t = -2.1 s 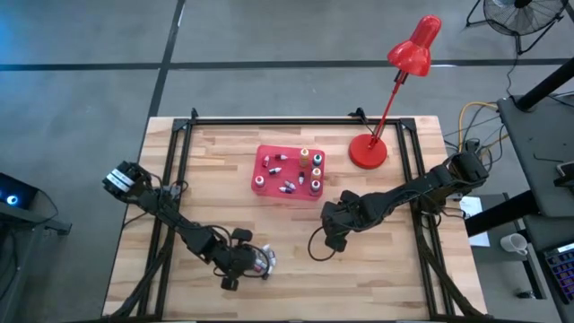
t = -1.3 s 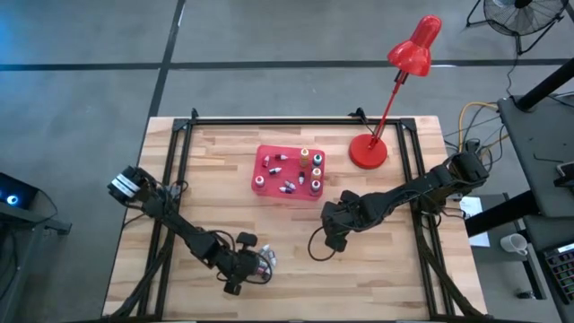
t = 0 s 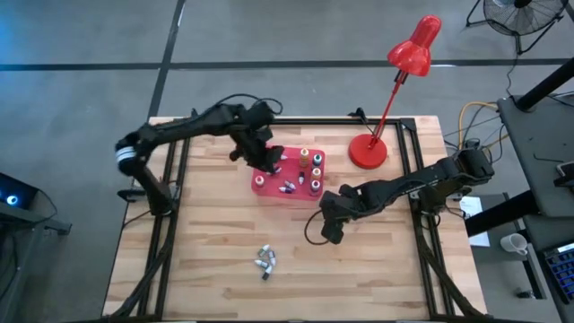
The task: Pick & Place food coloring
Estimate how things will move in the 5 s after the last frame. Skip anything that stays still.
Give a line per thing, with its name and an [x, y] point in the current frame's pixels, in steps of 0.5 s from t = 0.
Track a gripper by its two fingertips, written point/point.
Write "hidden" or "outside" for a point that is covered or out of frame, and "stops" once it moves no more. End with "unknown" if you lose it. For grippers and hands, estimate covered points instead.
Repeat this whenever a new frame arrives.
small green food coloring bottle: [264, 250] [264, 250] [264, 250] [264, 250] hidden hidden hidden hidden hidden [298, 168] [299, 168]
small food coloring bottle: [301, 178] [301, 178] [301, 178] [301, 178] [301, 178] [301, 178] [302, 177] [304, 177] [305, 185] [306, 191] [306, 191]
robot's left gripper: [270, 172]/[272, 172] [275, 174]/[278, 173] [276, 170]/[280, 169] [254, 220]/[254, 225] [259, 243]/[262, 246] [261, 247]/[266, 253] [268, 240]/[269, 241] [292, 165]/[296, 170] [278, 167]/[285, 177] [267, 182]/[274, 189] [274, 204]/[275, 212]
robot's right gripper: [325, 223]/[329, 213] [325, 223]/[330, 213] [325, 223]/[330, 213] [323, 224]/[327, 213] [320, 224]/[323, 213] [322, 224]/[325, 213] [321, 223]/[324, 212] [321, 221]/[324, 210] [329, 214]/[331, 201] [357, 197]/[358, 187] [368, 213]/[363, 201]

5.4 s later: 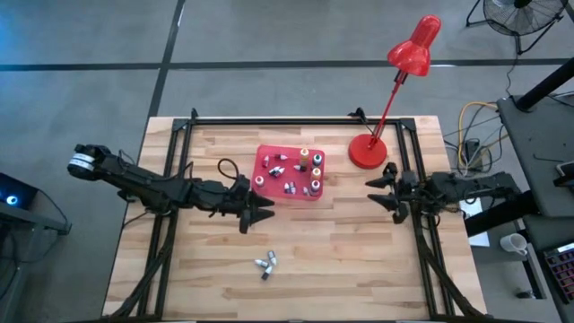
small black food coloring bottle: [267, 272] [267, 272] [267, 272] [267, 272] hidden hidden hidden hidden hidden [300, 176] [300, 176]
small blue food coloring bottle: [272, 257] [272, 257] [272, 257] [272, 257] hidden hidden hidden [273, 241] stops
robot's left gripper: [274, 203]/[275, 212] [269, 218]/[271, 224] [271, 213]/[274, 216] [250, 263]/[249, 275] [255, 269]/[262, 275] [260, 271]/[269, 277] [264, 270]/[270, 275] [282, 226]/[284, 227] [288, 170]/[296, 176] [263, 237]/[270, 248] [257, 251]/[266, 258]

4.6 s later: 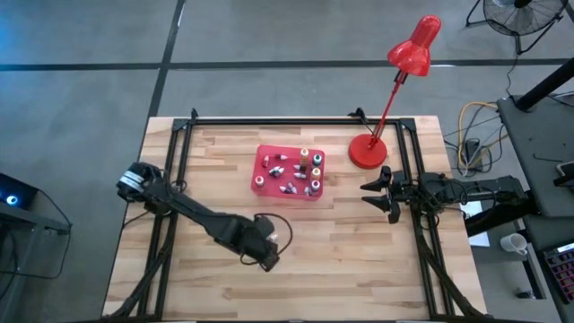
small blue food coloring bottle: [271, 239] [271, 239] [271, 239] [271, 239] [271, 239] hidden hidden [290, 287] [298, 277] hidden hidden
robot's left gripper: [261, 242]/[268, 251] [258, 255]/[266, 262] [258, 254]/[264, 260] [265, 246]/[267, 248] [295, 168]/[301, 174] [275, 221]/[283, 234] [268, 230]/[275, 241] [275, 230]/[276, 232] [294, 182]/[295, 183] [302, 207]/[304, 212] [303, 216]/[304, 228]

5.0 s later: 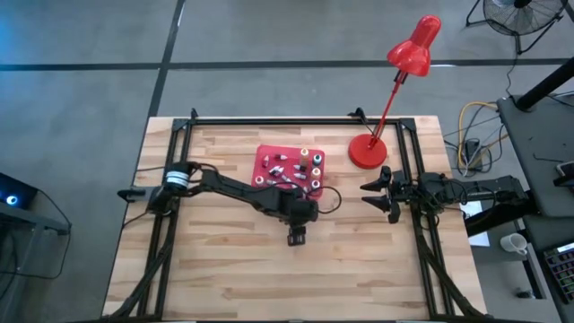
pink plastic tray: [288, 172] [288, 172] [289, 171] [291, 165] [291, 165] [291, 163] [282, 160] stops
small green food coloring bottle: [300, 168] [300, 168] [300, 167] [302, 162] [302, 162] [303, 161] [294, 154] stops
small black food coloring bottle: [300, 176] [300, 176] [300, 175] [301, 170] [301, 170] [302, 169] [294, 162] stops
small food coloring bottle: [265, 161] [265, 161] [266, 160] [270, 153] [270, 153] [271, 151] [265, 155] stops
small food coloring bottle: [274, 170] [274, 170] [275, 169] [276, 161] [277, 161] [277, 160] [268, 163] [266, 164] hidden [265, 164] [265, 164]
small food coloring bottle: [306, 191] [306, 191] [305, 190] [305, 184] [305, 183] [305, 181] [300, 173] [299, 173] hidden hidden hidden
large yellow food coloring bottle: [304, 157] [304, 157] [305, 156] [308, 152] [308, 152] [309, 151] [299, 144] stops
large green food coloring bottle: [317, 161] [317, 161] [317, 160] [319, 157] [319, 157] [320, 156] [307, 145] stops
large orange food coloring bottle: [316, 174] [316, 174] [316, 173] [317, 170] [317, 170] [317, 169] [309, 158] stops
large purple food coloring bottle: [315, 187] [315, 187] [315, 186] [315, 181] [315, 181] [314, 180] [309, 170] stops
large red food coloring bottle: [259, 182] hidden hidden [261, 170] [261, 169] [261, 167] hidden hidden hidden hidden hidden
robot's left gripper: [303, 216]/[304, 228] [296, 196]/[299, 208] [287, 198]/[289, 209] [287, 192]/[289, 203] [282, 194]/[284, 204] [285, 193]/[289, 201] [285, 198]/[292, 204] [286, 194]/[293, 199] [292, 189]/[297, 197] [289, 192]/[287, 201] [294, 187]/[287, 192]

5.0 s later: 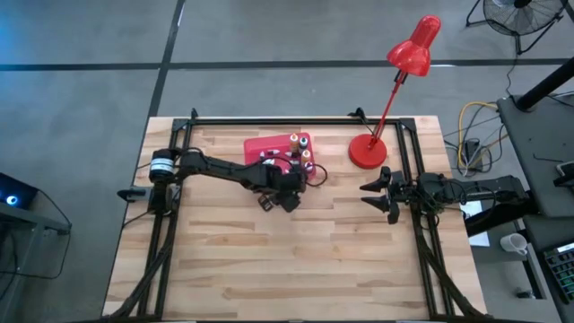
small blue food coloring bottle: hidden hidden [298, 204] [298, 204] hidden hidden hidden hidden hidden hidden [282, 155]
robot's left gripper: [294, 187]/[287, 192] [295, 192]/[287, 196] [295, 199]/[288, 204] [298, 196]/[297, 205] [297, 198]/[298, 207] [299, 198]/[299, 201] [289, 164]/[290, 168] [281, 140]/[284, 146] [296, 178]/[296, 185] [260, 167]/[260, 174] [236, 177]/[236, 183]

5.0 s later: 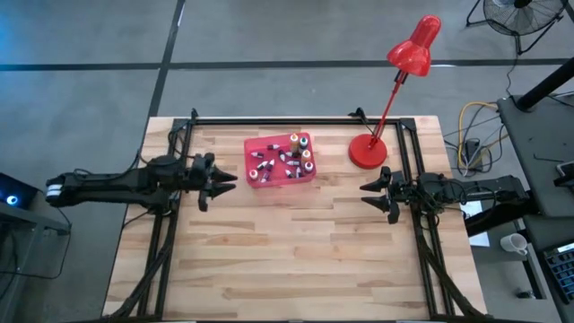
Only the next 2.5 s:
robot's left gripper: [236, 177]/[236, 183] [229, 184]/[228, 189] [231, 188]/[231, 193] stops

